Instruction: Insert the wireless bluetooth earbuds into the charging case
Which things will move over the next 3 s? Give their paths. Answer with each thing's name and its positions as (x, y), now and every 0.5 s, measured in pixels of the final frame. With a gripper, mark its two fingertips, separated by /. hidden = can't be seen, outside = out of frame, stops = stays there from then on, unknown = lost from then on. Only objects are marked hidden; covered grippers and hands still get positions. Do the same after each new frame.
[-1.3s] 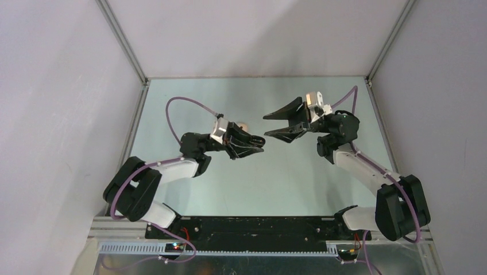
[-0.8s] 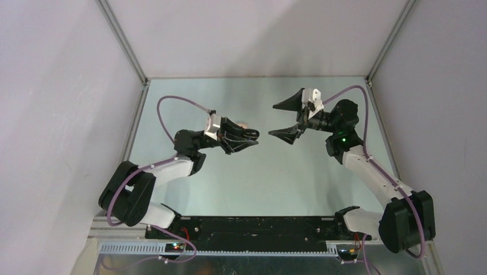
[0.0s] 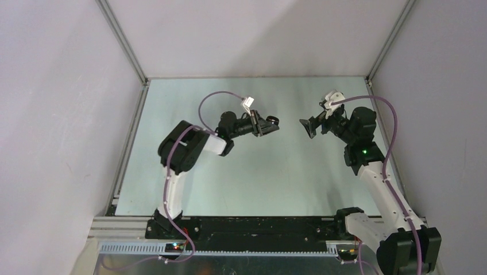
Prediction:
black charging case: (272, 121) (280, 121) (288, 121) (293, 122) stops
robot's left gripper: (278, 126)/(279, 127) (287, 129)/(289, 128) (287, 131)/(297, 130) (272, 135)/(288, 137) (175, 78)/(198, 81) (140, 126)/(168, 129) (141, 133)/(168, 135)
robot's right gripper: (300, 119)/(318, 103) (299, 118)/(317, 103) (299, 118)/(317, 103) (304, 113)/(324, 100) (327, 104)/(354, 97) (343, 125)/(374, 119) (336, 131)/(365, 126)

